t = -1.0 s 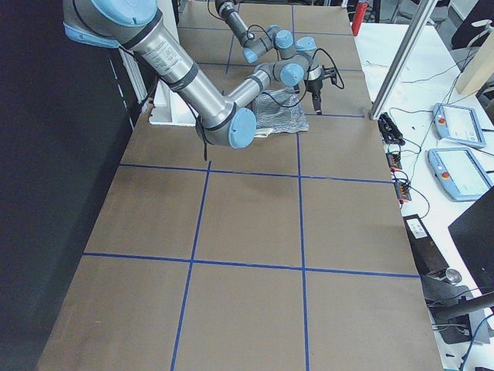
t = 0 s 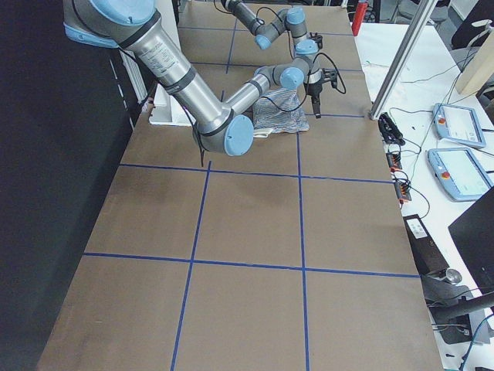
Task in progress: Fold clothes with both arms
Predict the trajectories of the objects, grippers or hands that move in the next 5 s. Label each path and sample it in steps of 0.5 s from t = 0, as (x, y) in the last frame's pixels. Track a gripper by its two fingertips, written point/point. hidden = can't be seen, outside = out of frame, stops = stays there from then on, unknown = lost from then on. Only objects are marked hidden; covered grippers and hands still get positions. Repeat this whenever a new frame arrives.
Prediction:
robot's left gripper: (307, 70)/(307, 78) (295, 46)/(292, 54) (294, 14)/(288, 23) outside outside outside outside/(268, 0) outside/(263, 2) stops
robot's right gripper: (317, 107)/(318, 120) (314, 131)/(319, 146) (305, 168)/(314, 186) (273, 221)/(281, 244) (251, 243)/(255, 268) (245, 248)/(249, 274) (241, 248)/(243, 274) (244, 237)/(242, 264) (246, 233)/(245, 260) stops

